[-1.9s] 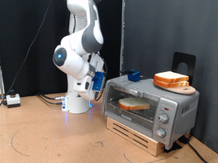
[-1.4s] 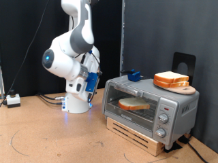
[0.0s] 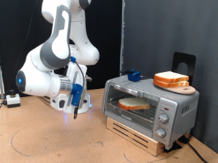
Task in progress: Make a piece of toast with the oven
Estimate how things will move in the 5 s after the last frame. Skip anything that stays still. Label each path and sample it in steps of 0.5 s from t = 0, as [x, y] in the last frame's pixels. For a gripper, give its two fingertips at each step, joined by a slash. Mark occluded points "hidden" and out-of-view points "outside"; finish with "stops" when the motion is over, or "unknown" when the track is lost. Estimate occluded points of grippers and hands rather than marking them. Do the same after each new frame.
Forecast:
gripper: [85, 100]/[90, 82] [95, 111]/[100, 92] [101, 114]/[106, 95] [111, 124]/[115, 103] [116, 127]/[119, 106] [126, 140]/[128, 120] [138, 148]/[139, 127] [145, 146]/[147, 126] [149, 144]/[150, 124] [154, 143]/[156, 124] [158, 144]/[160, 124]

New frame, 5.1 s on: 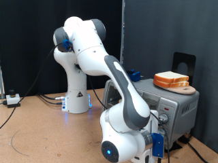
gripper: [159, 143]/[160, 124] [160, 137]/[160, 129] [160, 137]/[160, 130] [160, 138]/[160, 129] [159, 145]/[160, 126] [158, 144]/[159, 124] [158, 143]/[159, 125] [158, 137]/[158, 131] [157, 135]/[158, 133] stops

